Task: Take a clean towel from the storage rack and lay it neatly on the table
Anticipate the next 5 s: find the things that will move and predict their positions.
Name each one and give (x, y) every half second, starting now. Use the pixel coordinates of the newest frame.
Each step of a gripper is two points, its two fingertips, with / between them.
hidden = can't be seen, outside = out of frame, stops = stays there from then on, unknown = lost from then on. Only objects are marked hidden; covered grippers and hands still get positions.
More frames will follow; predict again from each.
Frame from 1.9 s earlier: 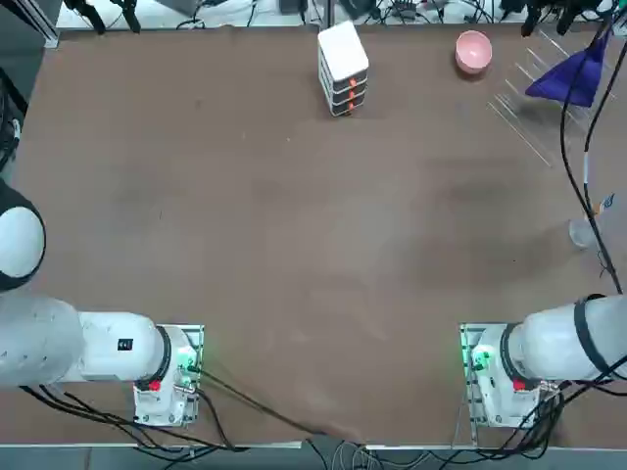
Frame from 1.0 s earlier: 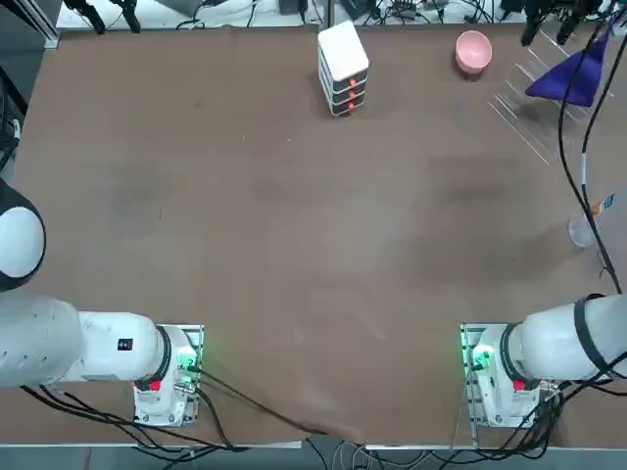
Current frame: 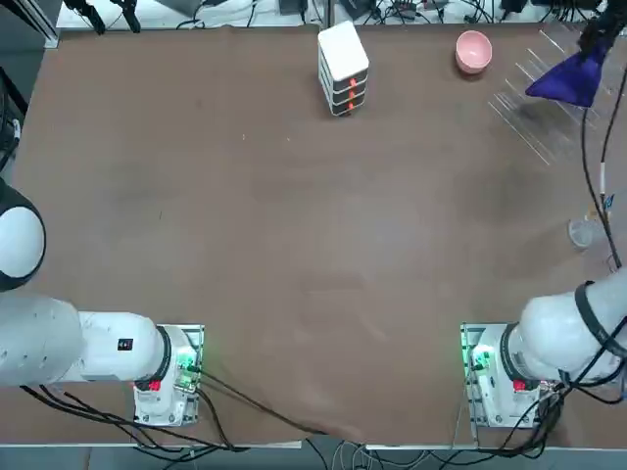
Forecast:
purple towel: (573, 78) (573, 78) (573, 78) (573, 78) (573, 78) (574, 78) (573, 80) (533, 103) (485, 134) (441, 157) (417, 173)
right gripper: (581, 57)/(599, 55) (602, 41)/(608, 41) (598, 39)/(603, 40) (594, 41)/(600, 42) (591, 43)/(595, 44) (591, 40)/(594, 41) (586, 42)/(589, 44) (547, 66)/(550, 67) (496, 97)/(499, 98) (447, 123)/(450, 124) (425, 140)/(428, 141)

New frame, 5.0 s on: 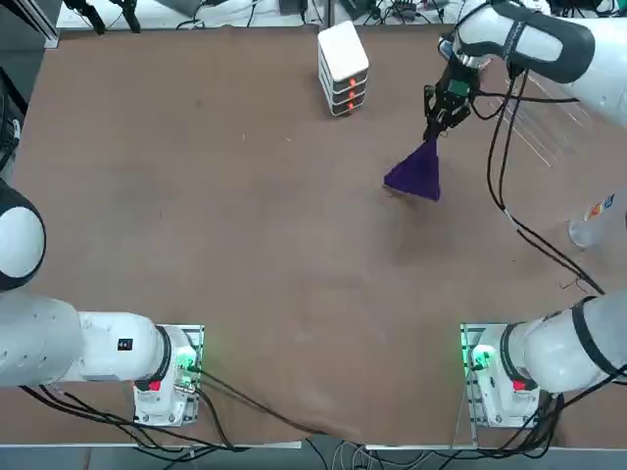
purple towel: (417, 173) (426, 173) (436, 169) stops
right gripper: (425, 140)/(428, 141) (442, 139)/(445, 141) (458, 136)/(461, 138) (459, 130)/(471, 140) (467, 112)/(489, 126) (466, 114)/(483, 128) (463, 135)/(478, 143) (467, 138)/(481, 145) (466, 140)/(479, 145) stops

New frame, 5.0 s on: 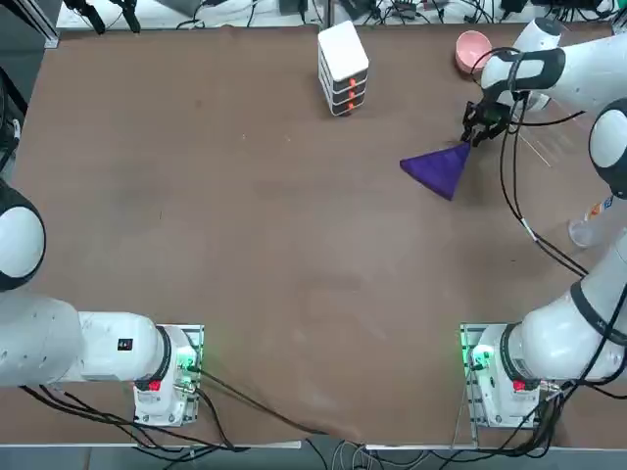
purple towel: (439, 167) (439, 167) (439, 167) (439, 167) (439, 169) (438, 171) (430, 182) (428, 192) stops
right gripper: (463, 140)/(475, 146) (465, 142)/(472, 145) (466, 143)/(470, 145) (466, 138)/(470, 140) (452, 155)/(456, 157) (427, 187)/(431, 188) (410, 199)/(414, 200) (400, 206)/(416, 208) (406, 171)/(426, 180) (412, 157)/(426, 163) (409, 157)/(420, 158)

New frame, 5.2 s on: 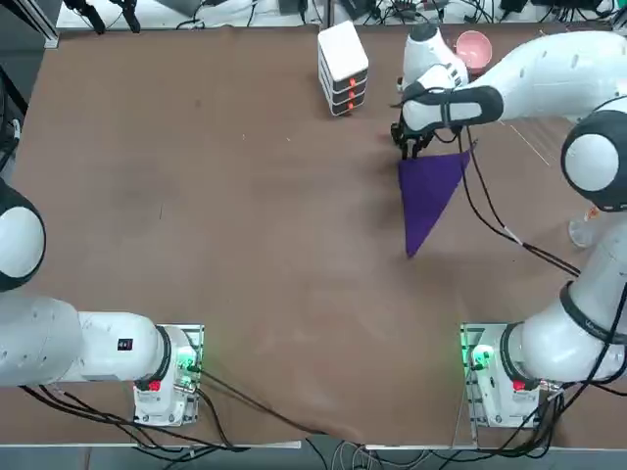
right gripper: (405, 160)/(414, 160) (401, 159)/(409, 160) (399, 163)/(409, 164) stops

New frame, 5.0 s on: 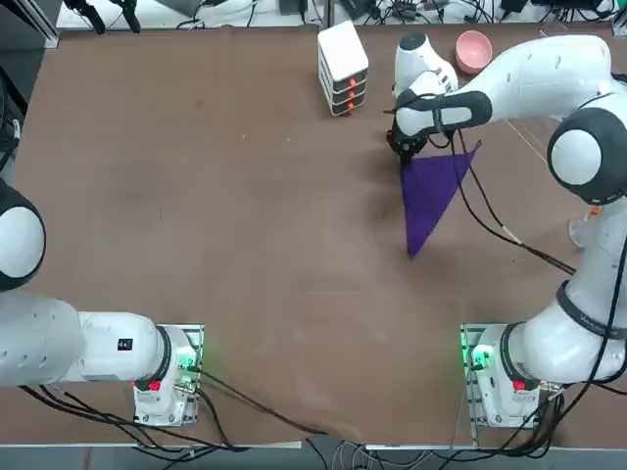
purple towel: (430, 193) (430, 193) (431, 194) (432, 195) (441, 203) (446, 206) stops
right gripper: (405, 165)/(408, 165) (408, 164)/(410, 164) (431, 173)/(434, 173) (454, 182)/(457, 182) (482, 209)/(486, 209) (493, 221)/(497, 220) (489, 225)/(503, 226) (484, 199)/(509, 200) (481, 147)/(513, 145) (511, 60)/(544, 63) (525, 26)/(560, 28)

